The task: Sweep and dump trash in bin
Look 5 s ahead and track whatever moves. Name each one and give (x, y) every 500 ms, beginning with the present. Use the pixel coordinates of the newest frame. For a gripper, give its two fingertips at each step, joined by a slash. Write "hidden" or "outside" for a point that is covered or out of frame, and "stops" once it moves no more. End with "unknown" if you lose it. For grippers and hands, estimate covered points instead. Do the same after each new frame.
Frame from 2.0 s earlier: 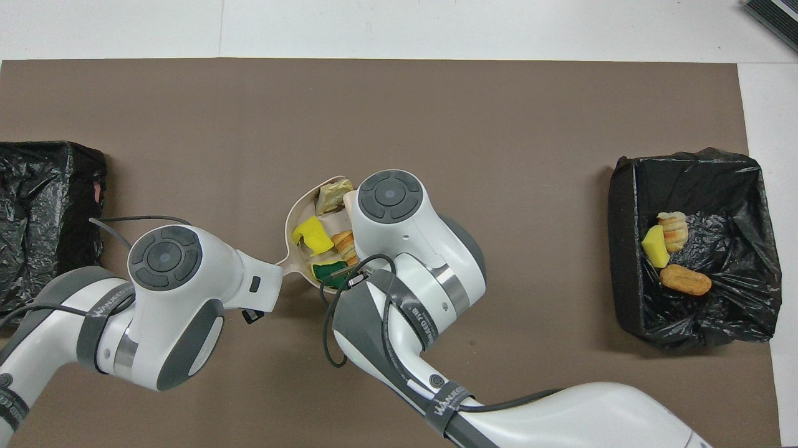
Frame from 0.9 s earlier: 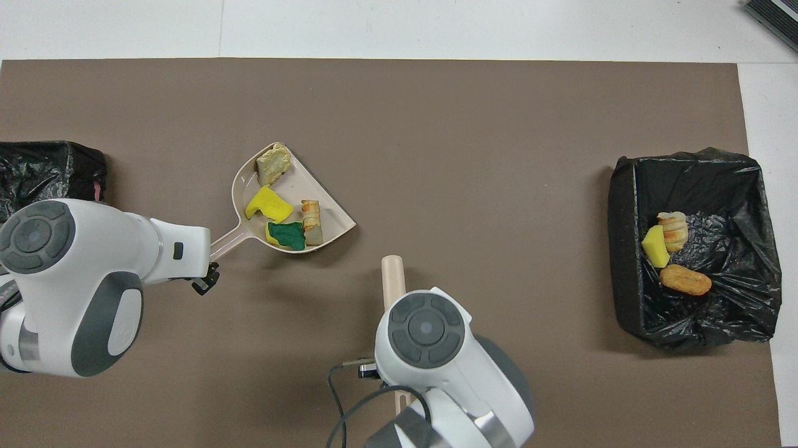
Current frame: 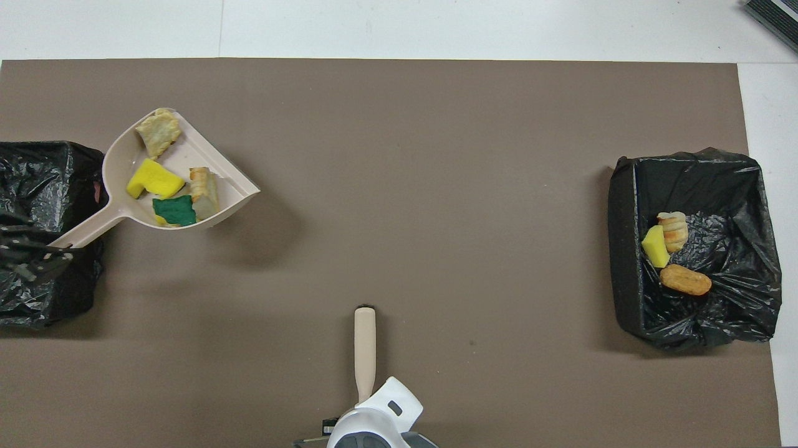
beige dustpan: (162, 179) (152, 179) (9, 203) hidden hidden hidden hidden hidden hidden (163, 177) (249, 179)
yellow sponge piece: (155, 179) (146, 179) hidden hidden hidden hidden (5, 203) (3, 207) (2, 208) hidden hidden
green and yellow sponge piece: (173, 210) (165, 210) hidden hidden hidden hidden hidden hidden hidden (199, 212) (199, 212)
pale square pastry piece: (158, 132) (150, 132) hidden hidden (3, 242) (4, 246) (2, 248) (1, 251) (1, 251) hidden hidden
orange striped bread piece: (203, 190) (195, 192) (11, 209) hidden hidden hidden (30, 177) (30, 177) (30, 177) (30, 177) hidden
robot's left gripper: (73, 253)/(60, 240) outside outside outside outside outside outside outside outside (123, 252)/(102, 242) (260, 250)/(240, 244)
robot's right gripper: (374, 418)/(361, 418) (378, 410)/(360, 411) (399, 343)/(364, 337) (510, 278)/(454, 260) (651, 239)/(584, 224) (668, 222)/(600, 208) (675, 220)/(607, 205) (696, 214)/(627, 200) (706, 207)/(637, 195) stops

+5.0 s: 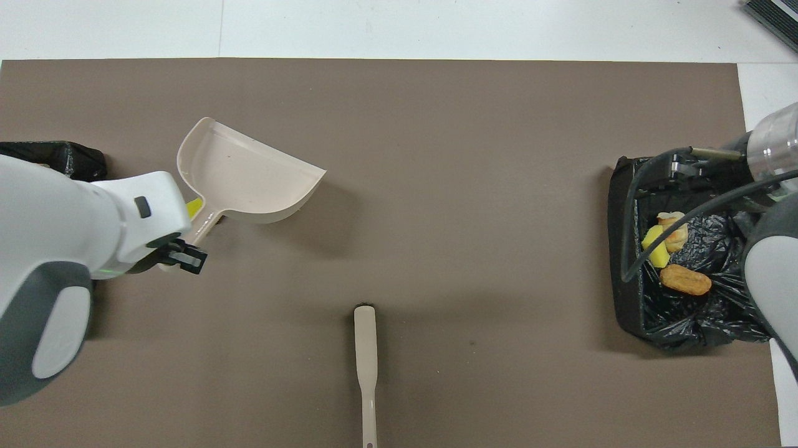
beige dustpan: (244, 179) (315, 180) (369, 202) stops
green and yellow sponge piece: (199, 212) (199, 212) (199, 212) (199, 212) (199, 212) (199, 212) (199, 212) (204, 205) (207, 196) (135, 188) (15, 194)
robot's left gripper: (250, 250)/(230, 245) (359, 260)/(342, 257) (372, 268)/(355, 268) (368, 269)/(351, 269) (375, 267)/(331, 268) (238, 204)/(185, 209) (208, 205)/(161, 208) (223, 228)/(189, 230) (196, 211)/(195, 211) (83, 184)/(82, 184) outside

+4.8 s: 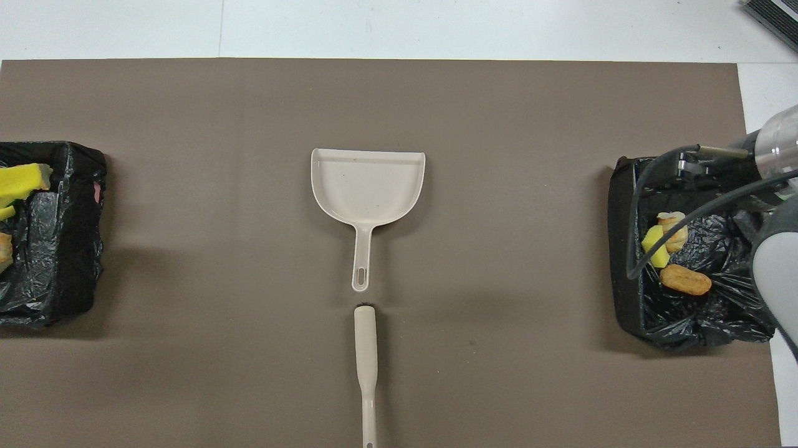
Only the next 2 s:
green and yellow sponge piece: (20, 182) (5, 217) (16, 243) (20, 251) (20, 251)
robot's left gripper: outside outside (37, 235)/outside (120, 249)/(59, 246) (60, 231)/outside

